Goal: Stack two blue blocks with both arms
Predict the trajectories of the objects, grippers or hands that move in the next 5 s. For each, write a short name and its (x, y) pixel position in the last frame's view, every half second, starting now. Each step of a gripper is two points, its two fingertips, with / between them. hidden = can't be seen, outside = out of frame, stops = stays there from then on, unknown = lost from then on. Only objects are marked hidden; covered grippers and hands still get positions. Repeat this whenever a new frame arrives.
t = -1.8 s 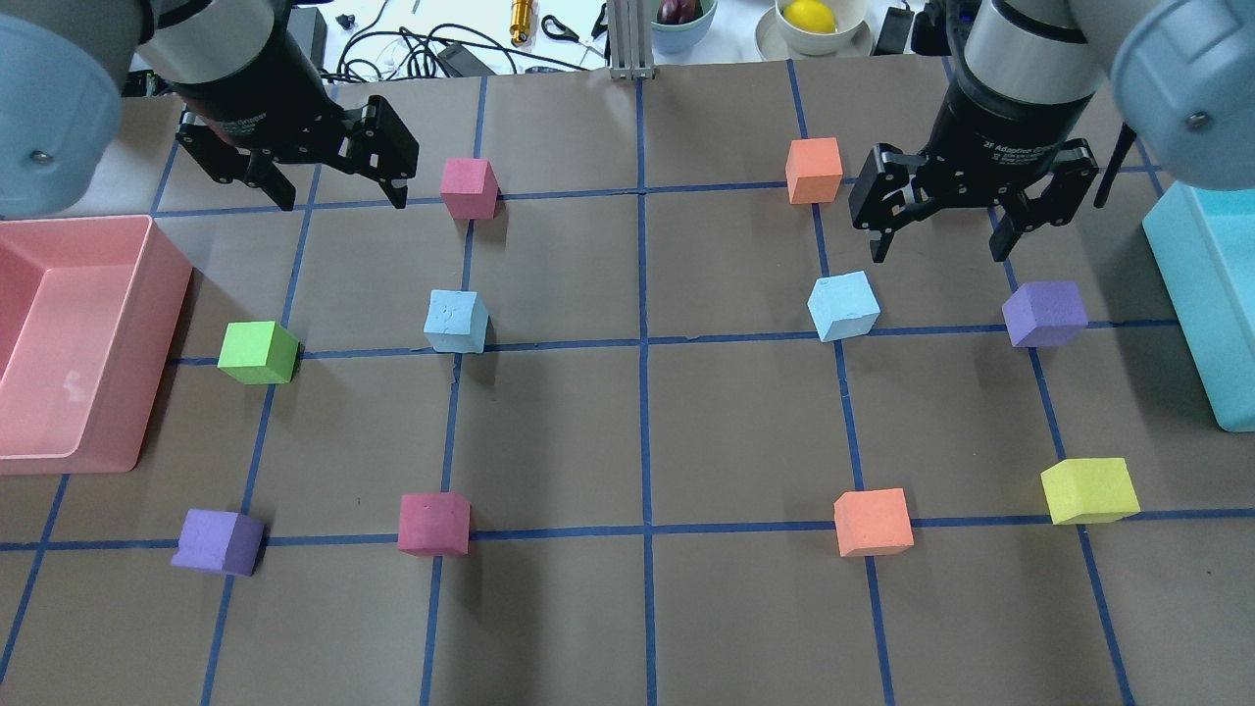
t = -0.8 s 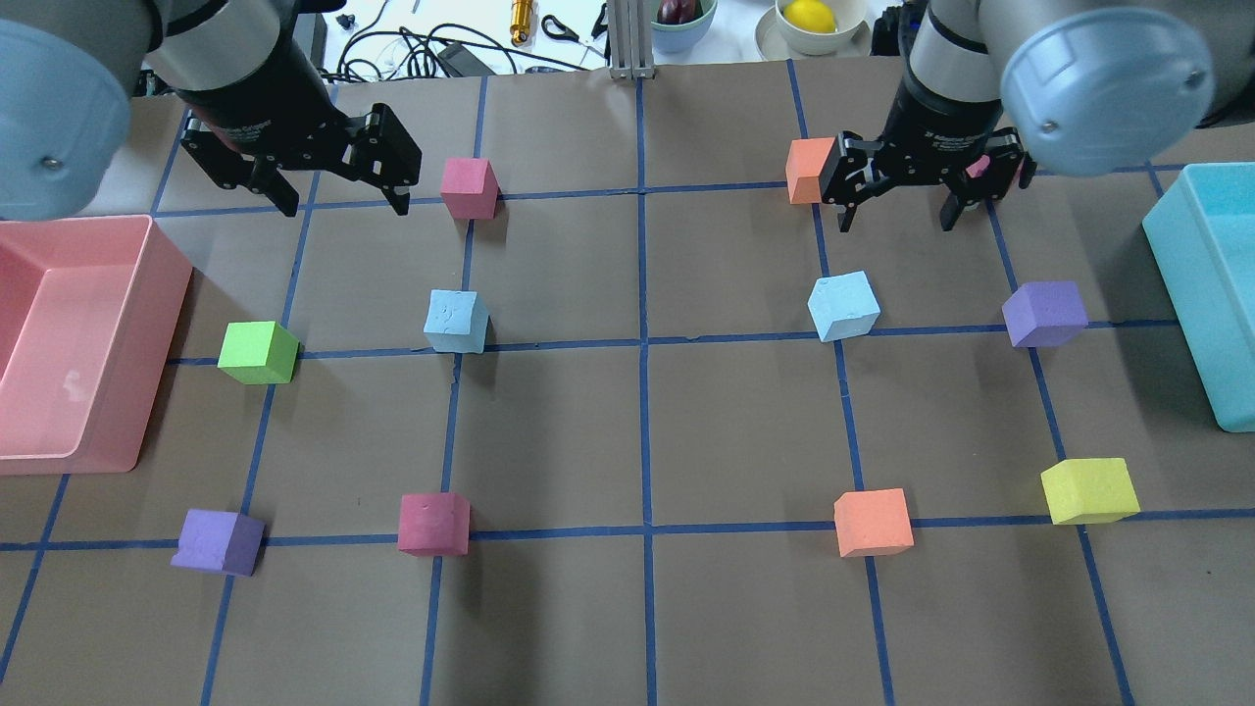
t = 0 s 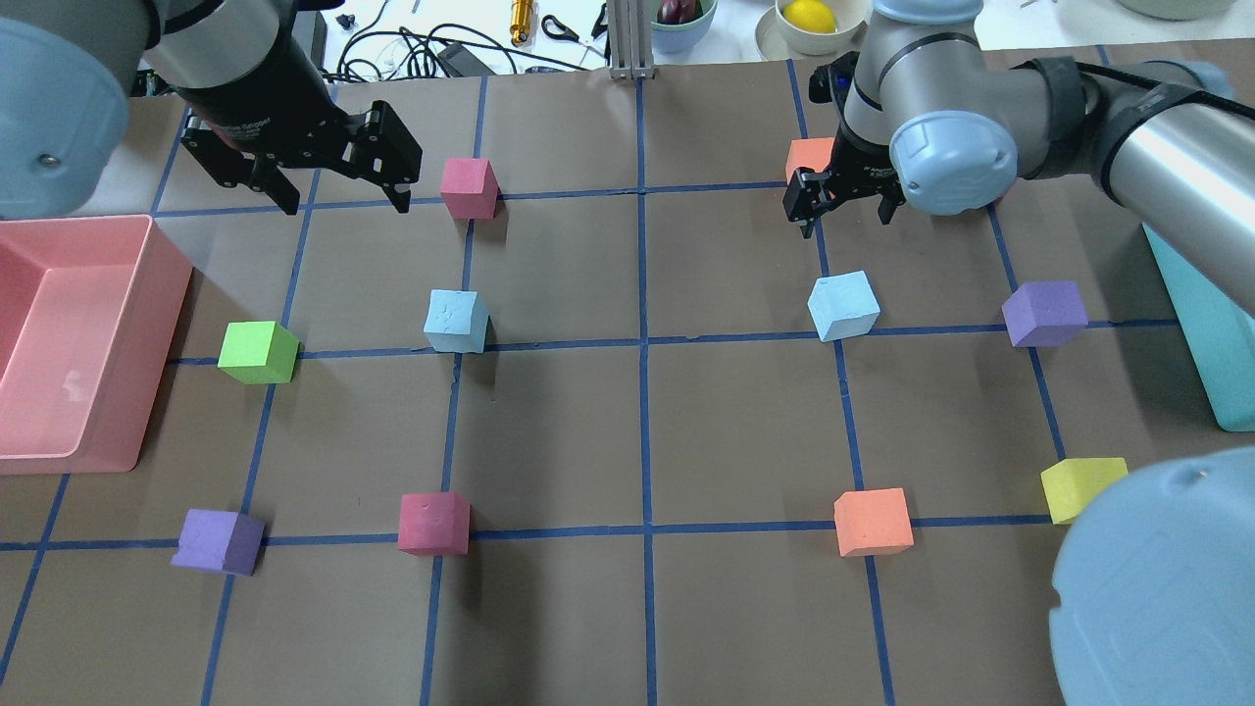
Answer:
light blue block: (843, 306) (843, 306) (842, 309) (834, 282) (786, 256) (720, 235) (654, 213) (644, 220) stops
robot's left gripper: (302, 206)/(402, 204) (302, 205)/(403, 203) (302, 205)/(403, 202) (302, 205)/(403, 202) (302, 205)/(403, 202) (302, 204)/(403, 202) (302, 205)/(403, 202) (307, 217)/(406, 216) (338, 224)/(428, 222) (386, 237)/(463, 236) (417, 279)/(486, 279)
robot's right gripper: (807, 235)/(878, 223) (804, 286)/(871, 276) (805, 310)/(866, 301) (813, 298)/(853, 292) (761, 219)/(804, 217) (665, 193)/(706, 195) (634, 208)/(672, 211) (626, 218)/(665, 221) (619, 218)/(676, 221) (653, 176)/(724, 182) (780, 164)/(866, 168)

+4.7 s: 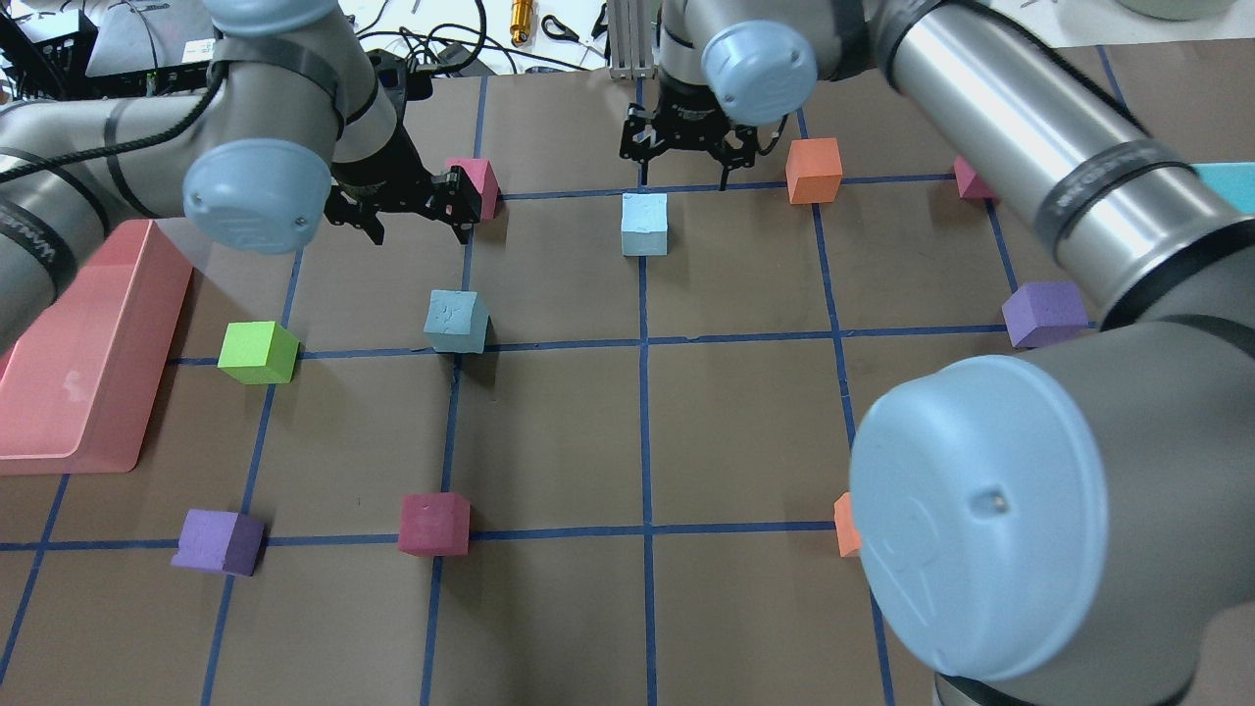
light blue block: (455, 322) (455, 322) (455, 322) (482, 279) (515, 225) (576, 179) (616, 174) (639, 194) stops
robot's left gripper: (402, 254)/(475, 253) (422, 290)/(489, 290) (432, 325)/(494, 324) (446, 310)/(484, 310) (490, 235)/(529, 231) (566, 172)/(604, 169) (607, 182)/(645, 180) (621, 196)/(658, 195) (614, 201)/(676, 201) (595, 160)/(667, 162) (491, 122)/(579, 126)
robot's right gripper: (700, 156)/(776, 164) (815, 190)/(904, 192) (857, 233)/(956, 235) (862, 247)/(962, 249) (881, 229)/(983, 231) stops

